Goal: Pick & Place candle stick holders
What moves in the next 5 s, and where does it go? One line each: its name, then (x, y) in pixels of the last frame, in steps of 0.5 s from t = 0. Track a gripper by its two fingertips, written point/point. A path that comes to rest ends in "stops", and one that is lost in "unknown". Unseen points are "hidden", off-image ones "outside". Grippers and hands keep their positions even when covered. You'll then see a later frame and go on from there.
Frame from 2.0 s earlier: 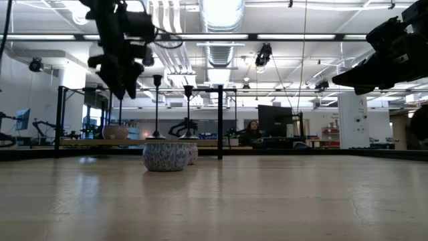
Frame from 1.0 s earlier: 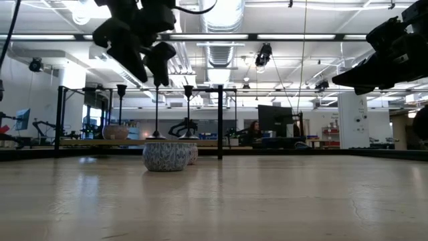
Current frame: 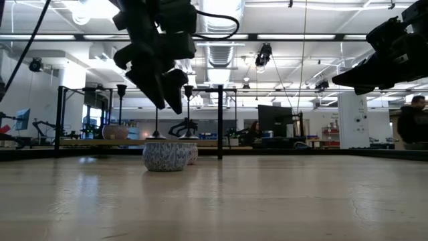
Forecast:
white speckled candle holder: (181, 154) (181, 154) (182, 154) (183, 154) (184, 154) (186, 154) (187, 154) (186, 151) (183, 144) (180, 137) (172, 130)
robot's left gripper: (178, 112)/(162, 110) (188, 129)/(161, 131) (193, 128)/(167, 131) (193, 139)/(167, 143) (196, 151)/(170, 159) (200, 151)/(175, 161) (200, 157)/(176, 167) (199, 158)/(177, 167) (199, 157)/(180, 165) (189, 145)/(175, 151) (178, 123)/(176, 127)

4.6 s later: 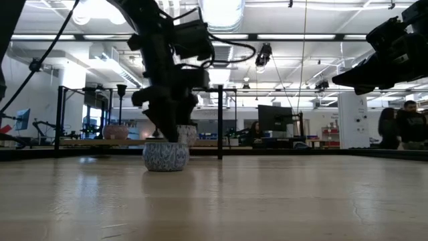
white speckled candle holder: (180, 135) (170, 128) (160, 121) (154, 118) (153, 119) (151, 120) (148, 127) (146, 130) stops
robot's left gripper: (187, 141)/(175, 147) (173, 121)/(172, 124) (160, 118)/(169, 120) (147, 121)/(158, 123) (144, 122)/(153, 125) (147, 122)/(155, 125) (146, 129)/(152, 133) (144, 131)/(149, 135) (142, 135)/(148, 140) stops

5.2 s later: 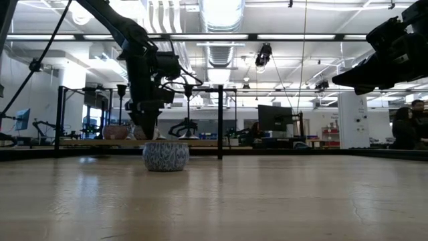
robot's left gripper: (143, 135)/(149, 140) (143, 135)/(148, 140) (142, 135)/(149, 140) (142, 129)/(149, 134) (143, 116)/(151, 120) (158, 100)/(163, 99) (171, 88)/(168, 82) (165, 105)/(140, 96) (174, 130)/(151, 128) (176, 152)/(152, 157) (180, 166)/(158, 175)

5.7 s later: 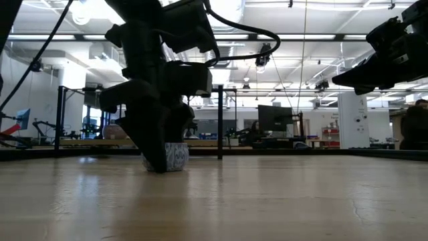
blue patterned candle holder: (165, 157) (162, 151) (183, 125) (192, 108) (189, 105) (183, 110) (180, 116) (180, 118) (181, 122) (179, 128) (178, 131)
robot's left gripper: (179, 166)/(164, 174) (173, 163)/(156, 172) (195, 129)/(186, 132) (196, 115)/(198, 116) (185, 113)/(196, 112) (178, 115)/(192, 115) (174, 123)/(187, 123) (174, 124)/(187, 124) (174, 128)/(185, 129) (177, 132)/(187, 133) (177, 136)/(185, 137)

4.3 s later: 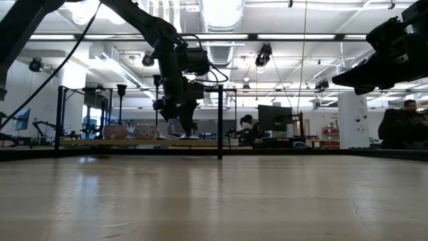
robot's left gripper: (174, 132)/(185, 133) (179, 132)/(188, 134) (177, 138)/(184, 140) (178, 138)/(184, 140) (177, 138)/(184, 140) (177, 138)/(183, 140) (180, 138)/(188, 139) (177, 137)/(185, 138) (180, 127)/(188, 127) (183, 110)/(191, 108) (183, 87)/(192, 81)

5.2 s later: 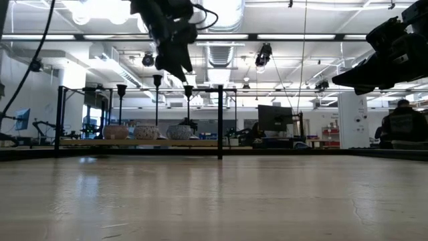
robot's left gripper: (182, 84)/(188, 76) (185, 29)/(184, 20) (165, 16)/(162, 7) (128, 8)/outside (105, 33)/(95, 25) (100, 55)/(89, 50) (98, 59)/(88, 58) (105, 63)/(97, 61) stops

